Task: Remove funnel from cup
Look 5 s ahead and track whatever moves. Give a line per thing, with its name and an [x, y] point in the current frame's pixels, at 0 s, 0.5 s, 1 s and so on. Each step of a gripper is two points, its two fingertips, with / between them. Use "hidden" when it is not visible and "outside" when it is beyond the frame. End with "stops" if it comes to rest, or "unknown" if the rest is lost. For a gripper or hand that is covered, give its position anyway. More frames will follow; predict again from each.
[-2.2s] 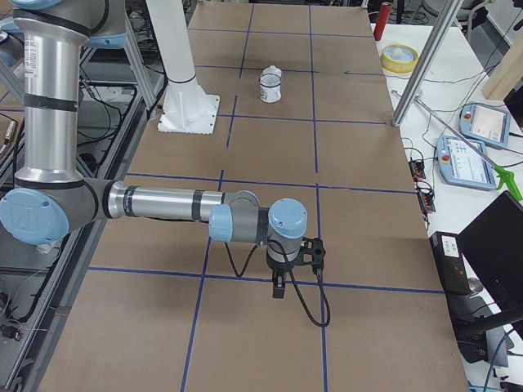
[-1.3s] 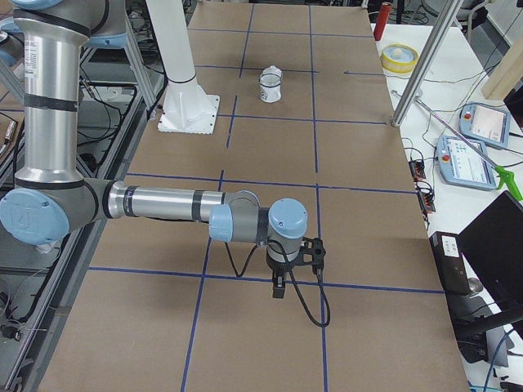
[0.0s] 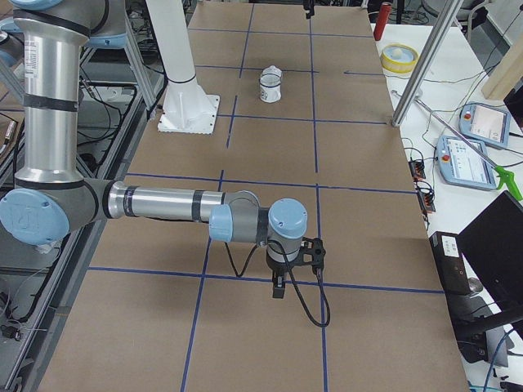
clear glass funnel: [270, 82] [270, 82] [270, 82] [270, 82] [270, 82] [272, 70] [277, 58] [298, 63] [319, 69] [334, 72] [338, 78]
robot's left gripper: [310, 20]/[306, 23] [287, 52]/[289, 58] [272, 73]/[275, 81] [273, 82]/[276, 90] [274, 85]/[275, 88] [273, 82]/[273, 82] [276, 57]/[276, 57] [297, 54]/[297, 54] [325, 63]/[325, 62] [340, 68]/[340, 68] [343, 74]/[343, 74]

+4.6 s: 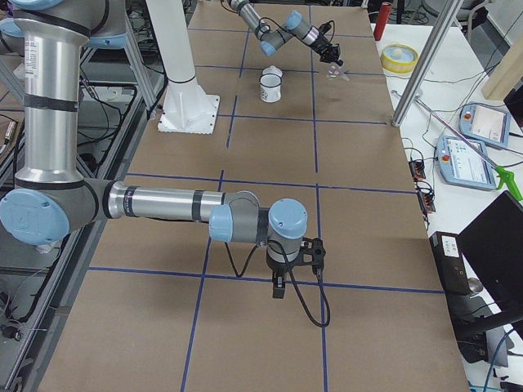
robot's left gripper: [341, 70]/[342, 69] [343, 75]/[344, 74] [337, 73]/[346, 70] [323, 61]/[329, 62] [310, 47]/[310, 52] [295, 44]/[293, 51] [282, 50]/[279, 59] [280, 59]/[278, 68] [279, 63]/[277, 72] [275, 67]/[272, 75] [273, 69]/[271, 75]

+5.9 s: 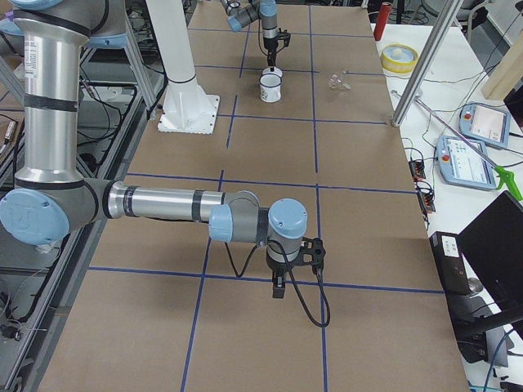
white lid with knob: [272, 73] [271, 68] [270, 64] [269, 62] [269, 68] [269, 75] stops
robot's left gripper: [272, 69]/[271, 74] [273, 68]/[272, 71] [268, 52]/[267, 55] [269, 60]/[269, 63] [269, 69]/[270, 73] [269, 73]/[269, 77] stops

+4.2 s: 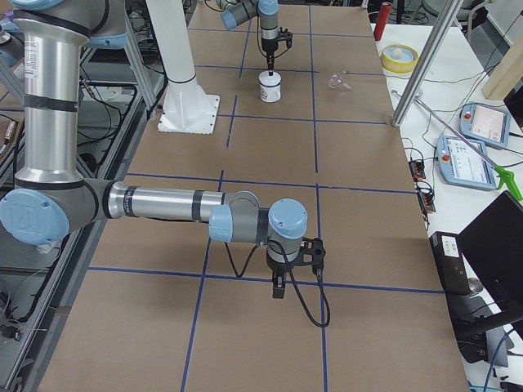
robot's left gripper: [270, 74]/[270, 78] [270, 74]/[270, 78] [270, 74]/[270, 78] [270, 74]/[270, 79] [275, 61]/[274, 71] [295, 31]/[290, 39] [303, 4]/[297, 11] outside/[291, 1] outside stops

